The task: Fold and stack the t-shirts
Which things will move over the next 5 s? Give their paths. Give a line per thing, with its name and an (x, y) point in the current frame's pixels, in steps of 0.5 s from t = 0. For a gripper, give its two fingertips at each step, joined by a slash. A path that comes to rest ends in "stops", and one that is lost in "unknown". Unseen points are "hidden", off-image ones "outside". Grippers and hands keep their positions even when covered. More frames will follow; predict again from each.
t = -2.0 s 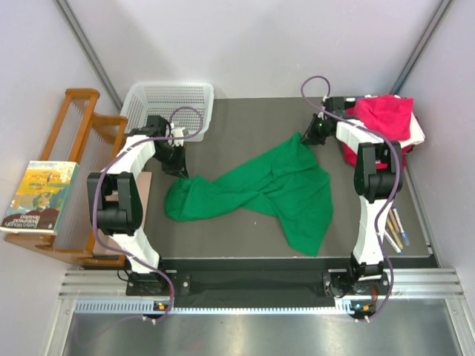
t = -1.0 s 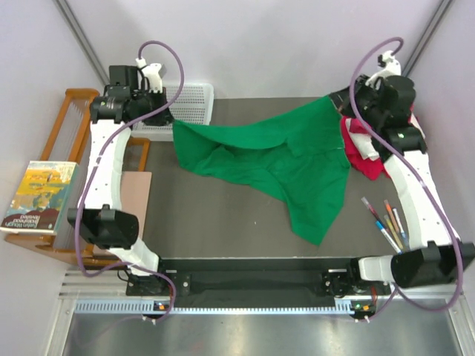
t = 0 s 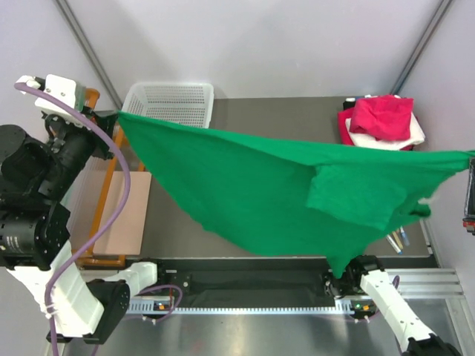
green t-shirt: (293, 189) (256, 204) (257, 200) (260, 196) stops
robot's left gripper: (115, 109)/(115, 109) (138, 113)/(138, 113) (164, 135)/(164, 135) (167, 136)/(167, 136) (174, 141)/(174, 141) (175, 140)/(175, 140) (175, 139)/(175, 139) (176, 136)/(176, 136) (177, 136)/(177, 136) (179, 137)/(179, 137) (180, 139)/(180, 139)
robot's right gripper: outside (369, 139)/(369, 139) (338, 137)/(338, 137) (331, 136)/(331, 136) (327, 126)/(327, 126) (326, 140)/(326, 140) (331, 124)/(331, 124) (329, 128)/(336, 132) (328, 135)/(335, 139) (310, 155)/(316, 158) (312, 167)/(318, 170)

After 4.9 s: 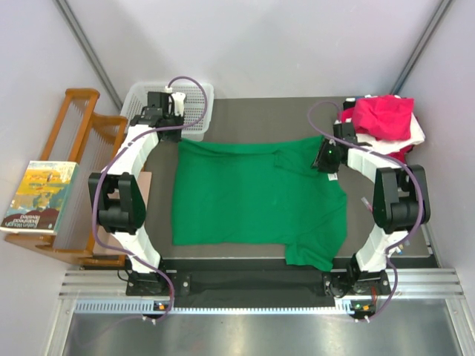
robot's left gripper: (180, 138)/(180, 138) (180, 139)/(180, 139) (180, 138)/(180, 138) (180, 138)/(180, 138) (180, 139)/(180, 139) (180, 141)/(180, 141) (177, 142)/(177, 142) (177, 143)/(177, 143) (177, 142)/(177, 142) (177, 163)/(177, 163) (178, 167)/(178, 167)
robot's right gripper: (312, 167)/(317, 170) (313, 169)/(318, 171) (314, 171)/(320, 174) (314, 172)/(320, 175) (316, 171)/(316, 171) (316, 148)/(316, 148) (324, 126)/(324, 126) (333, 120)/(333, 120) (338, 136)/(338, 136) (340, 152)/(340, 152) (336, 187)/(337, 187)

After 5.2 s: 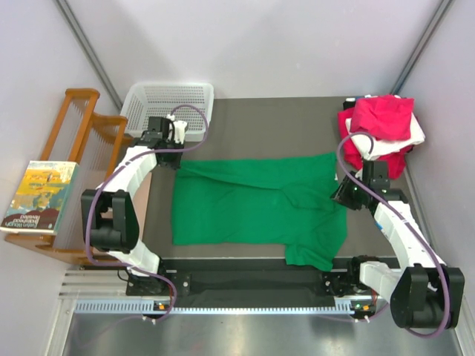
robot's left gripper: (179, 167)/(179, 167) (179, 167)/(180, 167) (171, 169)/(189, 174) (187, 190)/(190, 190) (186, 191)/(188, 191) (180, 197)/(189, 198) (179, 197)/(187, 198) (184, 191)/(184, 191) stops
robot's right gripper: (332, 197)/(337, 200) (327, 178)/(339, 186) (321, 149)/(331, 157) (315, 153)/(324, 161) (317, 156)/(327, 164) (320, 161)/(330, 168) (320, 158)/(330, 165) (320, 162)/(330, 168) (322, 165)/(331, 171) (327, 187)/(336, 193) (334, 196)/(345, 203)

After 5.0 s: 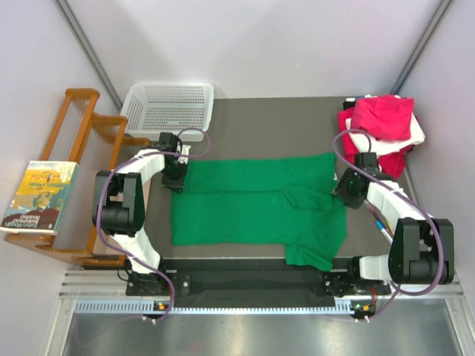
robot's left gripper: (181, 192)/(181, 192) (181, 192)/(181, 192) (181, 192)/(181, 192) (180, 192)/(180, 192) (175, 192)/(175, 192) (167, 192)/(183, 194) (168, 184)/(188, 190) (175, 200)/(186, 208) (171, 219)/(181, 230) (176, 206)/(190, 218) (173, 191)/(191, 203)
robot's right gripper: (334, 196)/(345, 203) (341, 200)/(351, 206) (344, 202)/(345, 203) (346, 203)/(346, 203) (347, 203)/(347, 203) (345, 202)/(348, 204) (336, 189)/(358, 203) (314, 216)/(336, 227) (308, 241)/(332, 251) (299, 222)/(326, 225) (286, 189)/(317, 189)

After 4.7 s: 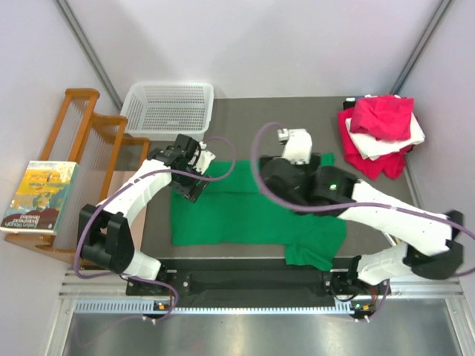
robot's left gripper: (180, 190)/(195, 202) (167, 191)/(186, 202) (169, 203)/(183, 211) (168, 206)/(181, 215) (167, 213)/(179, 222) (171, 217)/(181, 227) (170, 226)/(178, 237) (173, 232)/(180, 242) (173, 236)/(178, 245) (173, 237)/(177, 242) (177, 237)/(177, 237)
robot's right gripper: (269, 177)/(302, 175) (291, 221)/(322, 221) (296, 273)/(325, 269) (301, 265)/(329, 265) (293, 258)/(319, 257) (294, 252)/(320, 253) (296, 252)/(322, 253) (296, 250)/(322, 252) (297, 249)/(323, 250) (300, 249)/(311, 249) (306, 250)/(308, 250)

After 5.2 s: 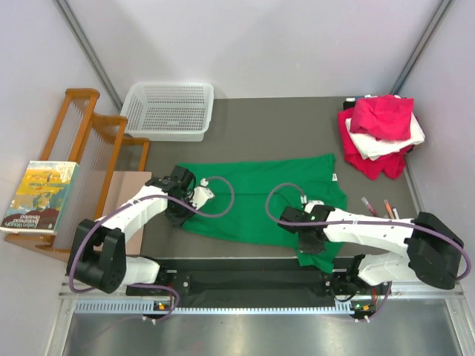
green t-shirt: (266, 203) (266, 202) (265, 199) (264, 196) (263, 194) (263, 193) (263, 192) stops
robot's left gripper: (180, 227)/(180, 227) (179, 223)/(179, 223) (180, 218)/(180, 218) (181, 212)/(181, 212) (176, 204)/(176, 204) (179, 199)/(179, 199) (181, 201)/(181, 201) (181, 200)/(181, 200) (180, 199)/(181, 199) (172, 189)/(186, 198) (172, 185)/(191, 197)
robot's right gripper: (309, 250)/(310, 251) (311, 251)/(312, 251) (311, 232)/(312, 232) (309, 215)/(311, 215) (306, 210)/(307, 210) (307, 209)/(308, 210) (307, 202)/(308, 202) (304, 198)/(305, 198) (306, 194)/(307, 194) (306, 190)/(306, 190) (304, 190)/(305, 190)

